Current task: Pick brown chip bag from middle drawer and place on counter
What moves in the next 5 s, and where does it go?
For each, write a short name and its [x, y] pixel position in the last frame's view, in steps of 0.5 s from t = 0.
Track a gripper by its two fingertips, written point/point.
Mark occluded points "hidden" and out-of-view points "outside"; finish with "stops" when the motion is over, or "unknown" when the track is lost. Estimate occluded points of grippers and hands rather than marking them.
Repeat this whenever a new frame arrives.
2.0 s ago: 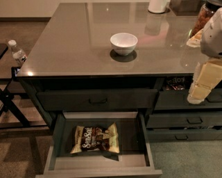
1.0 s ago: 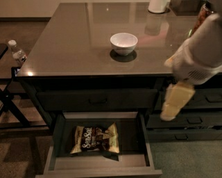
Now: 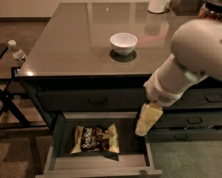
robot gripper with yellow fingers: [139, 134]/[145, 86] [123, 142]/[131, 103] [116, 145]/[125, 110] [109, 150]/[118, 120] [99, 155]/[106, 131] [97, 156]/[106, 132] [94, 160]/[104, 135] [92, 158]/[102, 133] [91, 157]/[101, 132] [90, 155]/[99, 130] [90, 154]/[99, 130]

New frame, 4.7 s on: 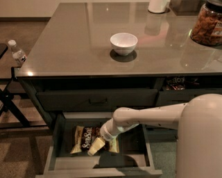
brown chip bag: [96, 139] [96, 139] [96, 139] [96, 139] [96, 139] [94, 142] [90, 151] [89, 151] [89, 149] [90, 147] [92, 144]
robot gripper with yellow fingers: [90, 154]/[99, 130] [90, 154]/[98, 130] [89, 154]/[98, 130] [89, 156]/[98, 130] [89, 156]/[97, 130] [90, 154]/[96, 134] [90, 152]/[94, 141] [90, 152]/[93, 143] [90, 149]/[93, 142] [91, 146]/[94, 140] [93, 143]/[95, 137]

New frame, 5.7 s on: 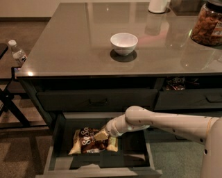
brown chip bag: [94, 140] [97, 139] [98, 136] [99, 132] [101, 128] [101, 121] [100, 117] [99, 115] [98, 112] [96, 106] [92, 93]
robot gripper with yellow fingers: [95, 138]/[97, 133] [97, 137]/[100, 131] [99, 133]/[101, 128] [99, 129]/[101, 123] [101, 124]/[103, 119] [101, 118]/[103, 113] [100, 114]/[101, 108] [99, 112]/[100, 107] [97, 109]/[99, 104] [94, 103]/[96, 98] [90, 89]/[92, 84]

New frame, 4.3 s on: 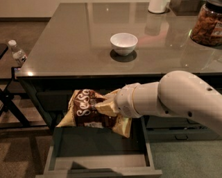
brown chip bag: [97, 110] [93, 97] [90, 89] [87, 83] [82, 74] [77, 62] [73, 48] [70, 45] [70, 40] [72, 42] [72, 45]
robot gripper with yellow fingers: [96, 107]/[98, 102] [91, 94]/[93, 89] [88, 85]/[90, 80] [84, 79]/[87, 74] [79, 69]/[81, 64] [73, 56]/[76, 52] [70, 42]/[73, 38] [67, 39]/[70, 35] [67, 34]/[70, 30] [68, 37]/[71, 33] [68, 40]/[71, 36]

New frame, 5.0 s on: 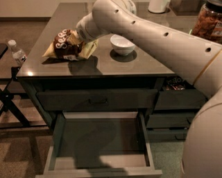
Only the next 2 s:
brown chip bag: [72, 45] [71, 47] [71, 47] [72, 48] [75, 50]
robot gripper with yellow fingers: [68, 40]/[71, 36] [68, 42]/[71, 37] [68, 42]/[71, 38] [66, 44]/[71, 37] [59, 52]/[73, 36]

